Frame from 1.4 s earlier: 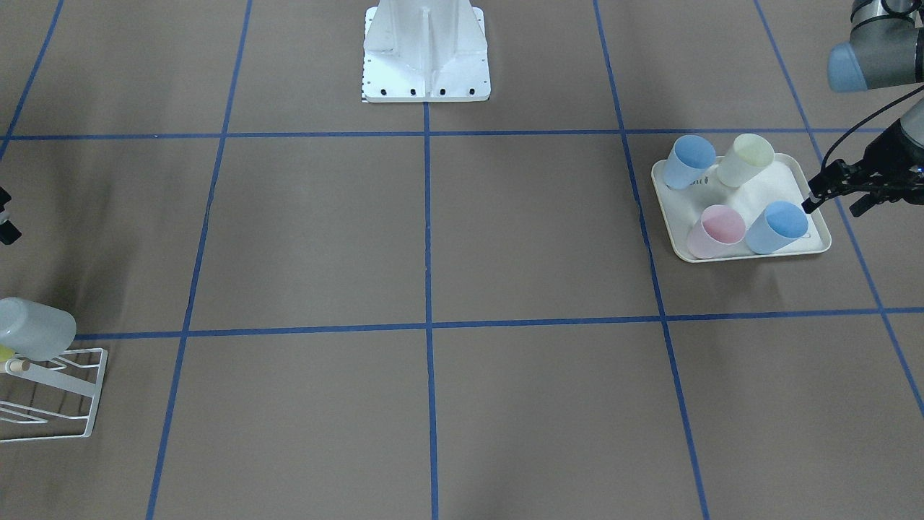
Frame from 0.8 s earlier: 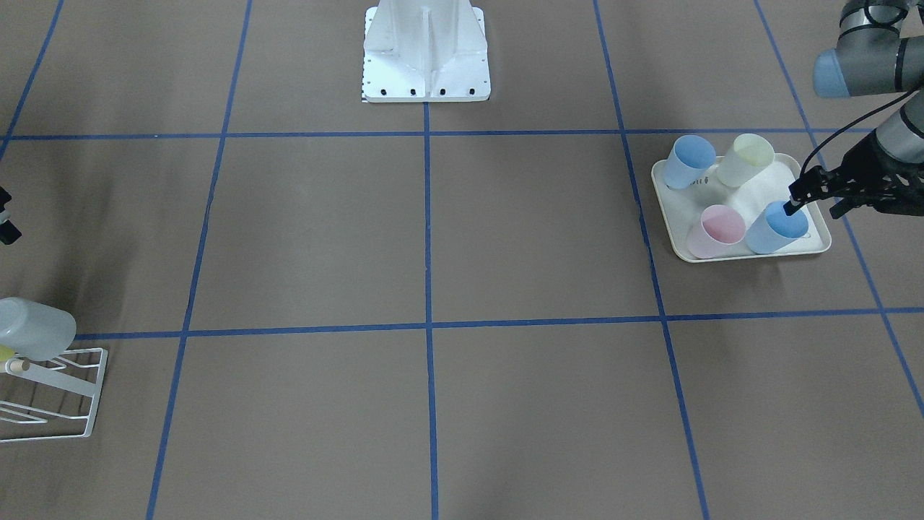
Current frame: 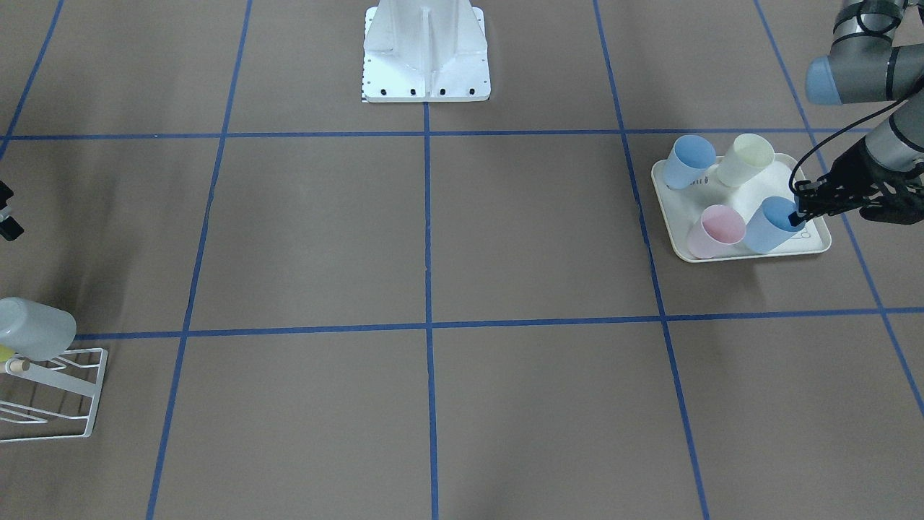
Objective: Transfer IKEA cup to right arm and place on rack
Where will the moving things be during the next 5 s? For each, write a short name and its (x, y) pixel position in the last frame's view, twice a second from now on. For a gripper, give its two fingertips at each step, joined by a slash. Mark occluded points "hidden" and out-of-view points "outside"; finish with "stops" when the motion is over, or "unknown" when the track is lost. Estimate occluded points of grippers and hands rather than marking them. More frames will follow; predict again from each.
blue cup: (772, 225) (725, 222) (677, 220) (609, 201) (520, 166) (432, 131) (377, 101) (369, 77) (367, 66) (367, 59) (357, 69)
robot's left gripper: (794, 223)/(793, 223) (835, 211)/(834, 211) (759, 215)/(758, 215) (602, 203)/(601, 203) (440, 156)/(439, 156) (402, 120)/(402, 120) (397, 99)/(396, 98) (390, 81)/(390, 80) (383, 66)/(382, 66) (380, 63)/(380, 62) (387, 75)/(385, 56)
robot's right gripper: (20, 235)/outside (22, 233)/outside (33, 222)/outside (79, 182)/(53, 203) (173, 137)/(163, 164) (238, 92)/(248, 119) (293, 62)/(311, 90) (318, 54)/(335, 83) (331, 52)/(347, 80) (341, 55)/(355, 79) (347, 55)/(358, 76)

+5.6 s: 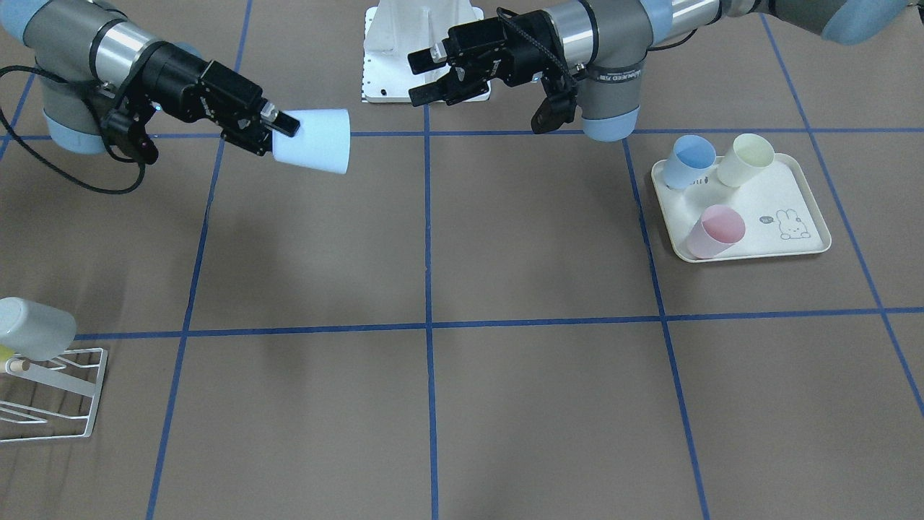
robot's left gripper: (412, 99)/(412, 66) (425, 132)/(421, 102) (429, 143)/(425, 116) (432, 156)/(428, 132) (434, 163)/(428, 138) (434, 166)/(427, 141) (434, 168)/(426, 142) (463, 201)/(445, 172) (575, 261)/(539, 239) (742, 296)/(692, 278) (832, 257)/(771, 245)
robot's right gripper: (296, 134)/(298, 158) (173, 235)/(158, 253) outside outside outside outside outside outside outside outside outside

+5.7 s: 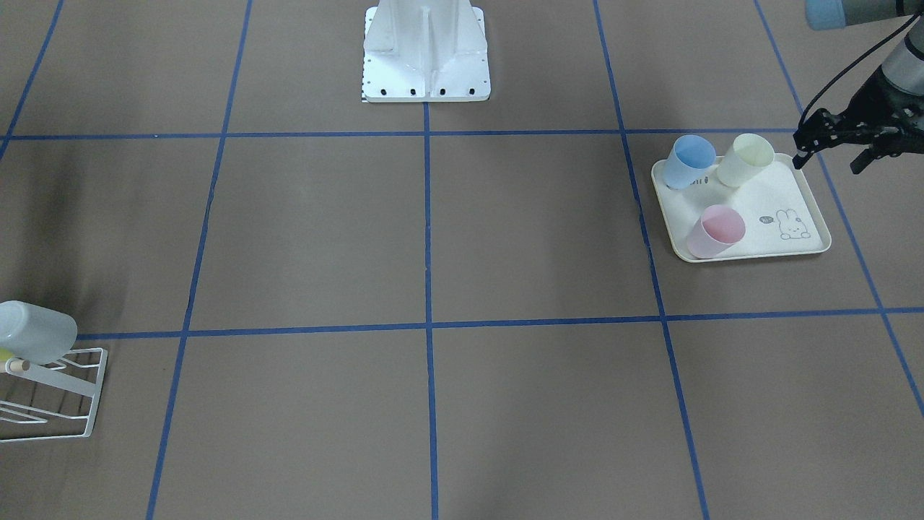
cream cup: (745, 159) (745, 159) (745, 159) (753, 158) (769, 156) (744, 152) (606, 141) (467, 130) (417, 108) (397, 84) (380, 65)
robot's left gripper: (850, 171)/(796, 166) (799, 157)/(751, 151) (795, 154)/(748, 149) (777, 157)/(756, 155) (771, 148)/(770, 147) (801, 150)/(800, 150) (677, 154)/(676, 153) (481, 126)/(480, 126) (441, 113)/(441, 112) (409, 77)/(409, 76) (395, 62)/(395, 61)
robot's right gripper: outside outside outside outside outside (9, 225)/outside (114, 193)/(89, 210) (251, 155)/(235, 174) (316, 97)/(316, 119) (348, 72)/(351, 97) (357, 69)/(361, 94)

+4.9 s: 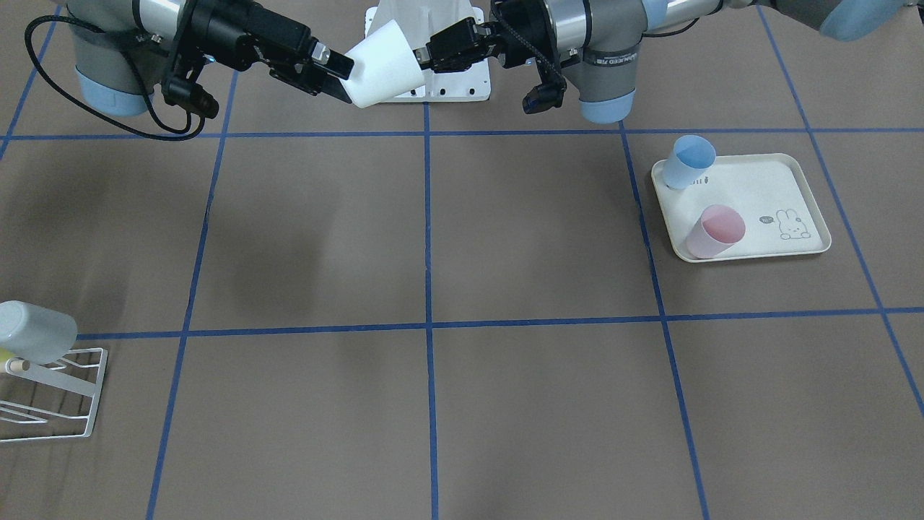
cream cup: (381, 65) (377, 64) (373, 86) (369, 110) (367, 126) hidden hidden hidden hidden hidden hidden
robot's left gripper: (396, 63)/(396, 63) (394, 61)/(394, 60) (402, 79)/(404, 66) (410, 82)/(415, 60) (466, 140)/(463, 107) (539, 205)/(518, 176) (595, 237)/(565, 212) (620, 247)/(587, 225) stops
robot's right gripper: (354, 70)/(357, 95) (365, 67)/(369, 91) (372, 72)/(374, 88) (368, 76)/(371, 92) (311, 175)/(309, 190) (179, 294)/(158, 303) outside outside outside outside outside

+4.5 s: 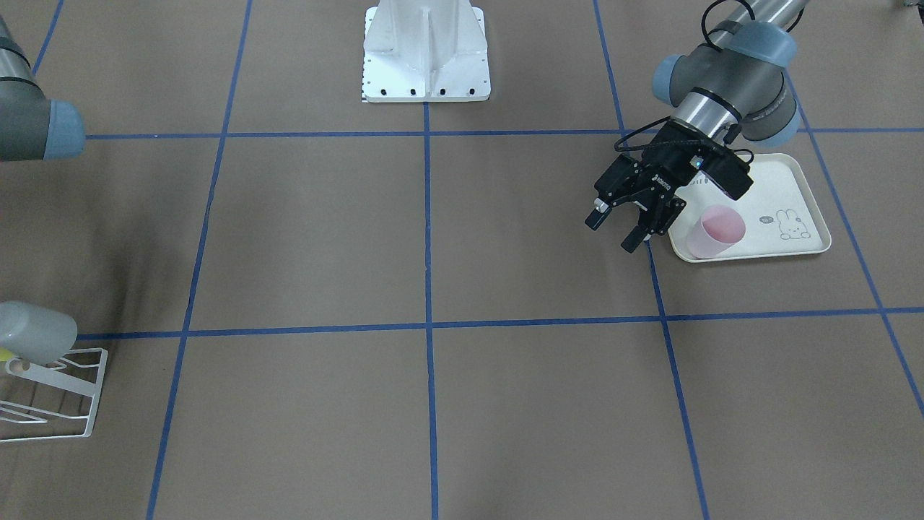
pink cup: (716, 231) (716, 231) (716, 231) (716, 231) (716, 231) (716, 231) (712, 221) (676, 219) (614, 226) (505, 205) (435, 174)
robot's left gripper: (624, 249)/(591, 227) (624, 249)/(591, 227) (658, 250)/(623, 228) (762, 247)/(717, 230) (784, 235)/(735, 225) (761, 228)/(730, 222) (733, 221)/(731, 220) (738, 221)/(736, 221) (652, 226)/(650, 226) (516, 199)/(514, 199) (454, 172)/(453, 172)
robot's right gripper: outside outside outside outside (10, 333)/outside (17, 323)/outside (19, 321)/outside (39, 313)/outside (137, 262)/(87, 271) (252, 174)/(220, 195) (318, 100)/(298, 128)

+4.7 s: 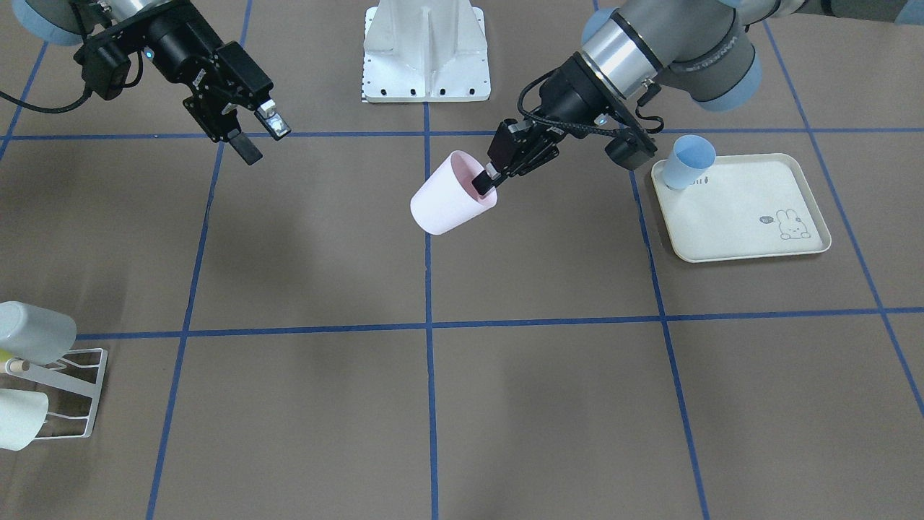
pink cup: (452, 194) (420, 156) (390, 119) (392, 99) (394, 78) (396, 58) (397, 58) (398, 58) (376, 92) (329, 165) (221, 263)
robot's left gripper: (481, 189)/(480, 189) (433, 155)/(432, 155) (421, 118)/(420, 118) (432, 91)/(432, 90) (425, 75)/(425, 75) (422, 65)/(422, 65) (422, 63)/(422, 62) (422, 63)/(421, 59) (441, 67)/(442, 47) (493, 101)/(491, 76) (561, 172)/(549, 149)
robot's right gripper: (284, 139)/(258, 163) (343, 79)/(327, 109) (373, 45)/(372, 77) (376, 40)/(380, 70) (373, 41)/(380, 71) (373, 40)/(381, 70) (375, 46)/(382, 73) (380, 54)/(386, 74) (374, 54)/(381, 75) (323, 135)/(320, 155) (227, 245)/(196, 255)

